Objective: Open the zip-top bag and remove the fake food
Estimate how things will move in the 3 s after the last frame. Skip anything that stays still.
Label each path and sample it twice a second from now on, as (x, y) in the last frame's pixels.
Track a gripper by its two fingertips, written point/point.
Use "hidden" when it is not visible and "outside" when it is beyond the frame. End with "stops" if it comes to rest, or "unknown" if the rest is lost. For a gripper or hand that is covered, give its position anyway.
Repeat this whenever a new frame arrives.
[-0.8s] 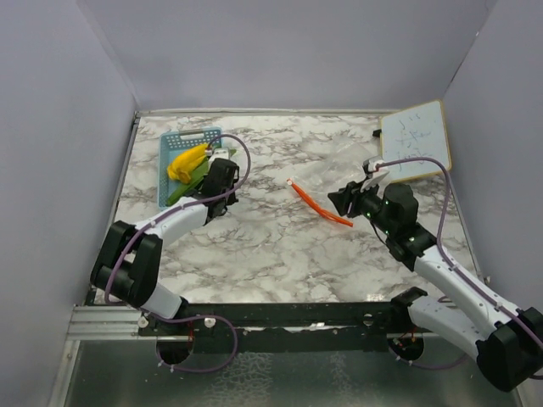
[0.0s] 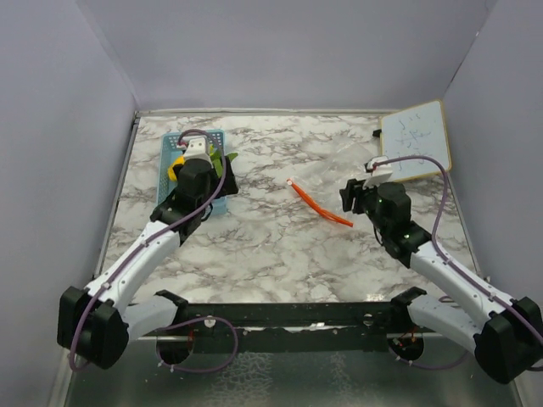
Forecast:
robot's left gripper: (204, 180)/(234, 176) (195, 188)/(225, 183) (194, 190)/(225, 185) (194, 190)/(224, 185) (194, 190)/(224, 186) (196, 195)/(226, 190) (199, 195)/(225, 191)
robot's right gripper: (343, 189)/(360, 186) (354, 192)/(372, 191) (347, 178)/(375, 179) (344, 183)/(372, 185) (345, 183)/(374, 185) (347, 182)/(376, 185) (348, 185)/(376, 189)

